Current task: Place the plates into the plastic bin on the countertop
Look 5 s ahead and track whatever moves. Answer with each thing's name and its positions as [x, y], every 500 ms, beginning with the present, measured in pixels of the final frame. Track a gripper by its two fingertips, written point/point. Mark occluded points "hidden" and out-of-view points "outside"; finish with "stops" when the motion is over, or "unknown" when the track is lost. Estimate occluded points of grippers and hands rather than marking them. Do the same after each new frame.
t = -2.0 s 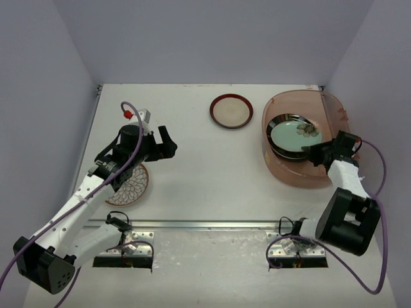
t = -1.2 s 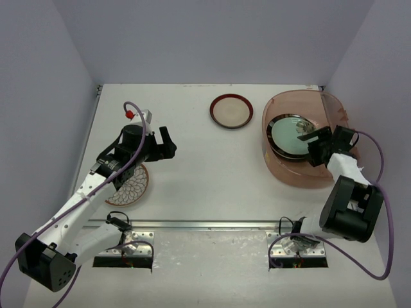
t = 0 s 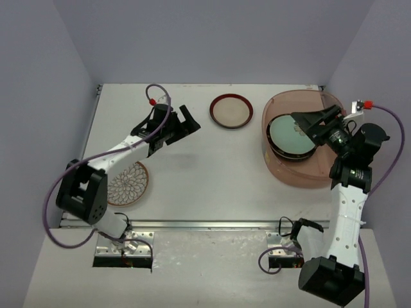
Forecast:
red-rimmed cream plate: [231, 111] [232, 111] [233, 111] [233, 112] [231, 121] [218, 125] [217, 133] [216, 138] [244, 129] [300, 125] [297, 131]
robot's left gripper: [182, 134]/[199, 126] [210, 118]/[222, 108] [215, 115]/[227, 104] [219, 115]/[221, 113] [215, 126]/[215, 126] [198, 129]/[198, 129] [191, 134]/[192, 134] [191, 138]/[191, 138] [159, 114]/[176, 108] [136, 133]/[158, 130] [140, 149]/[162, 147]
robot's right gripper: [294, 113]/[301, 124] [270, 125]/[275, 129] [266, 127]/[270, 130] [264, 128]/[268, 130] [264, 128]/[268, 131] [258, 120]/[267, 126] [234, 124]/[247, 127] [230, 139]/[232, 140] [259, 131]/[260, 133] [312, 137]/[312, 140] [304, 139]/[305, 142]

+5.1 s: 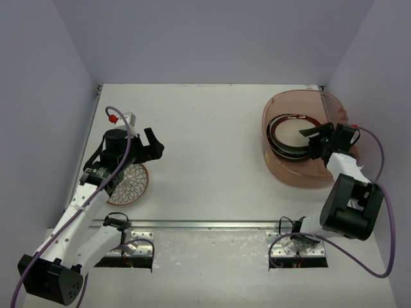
petal-patterned plate with orange rim: [123, 182] [123, 182] [123, 182] [123, 182] [123, 182] [123, 182] [132, 178] [185, 153] [292, 102] [305, 125] [297, 128]
robot's left gripper: [140, 149]/[162, 146] [138, 149]/[160, 146] [137, 154]/[159, 151] [117, 155]/[139, 142] [85, 133]/[108, 116] [99, 129]/[122, 117] [101, 135]/[125, 124] [113, 153]/[136, 145] [117, 150]/[140, 143] [120, 150]/[143, 144] [121, 151]/[144, 144]
robot's right gripper: [301, 132]/[304, 145] [293, 136]/[303, 154] [287, 137]/[303, 151] [266, 119]/[284, 124] [178, 168]/[193, 162] [140, 183]/[155, 181] [144, 179]/[144, 179] [180, 132]/[180, 132] [309, 121]/[309, 121] [315, 141]/[315, 141] [304, 134]/[308, 146]

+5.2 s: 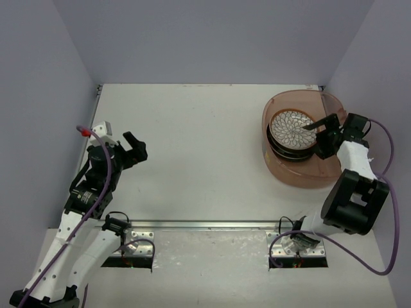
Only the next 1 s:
robot's left gripper: [121, 151]/[144, 144] [128, 142]/[151, 136] [109, 137]/[135, 132]
robot's right gripper: [305, 128]/[312, 147] [291, 121]/[310, 131] [290, 154]/[316, 154]

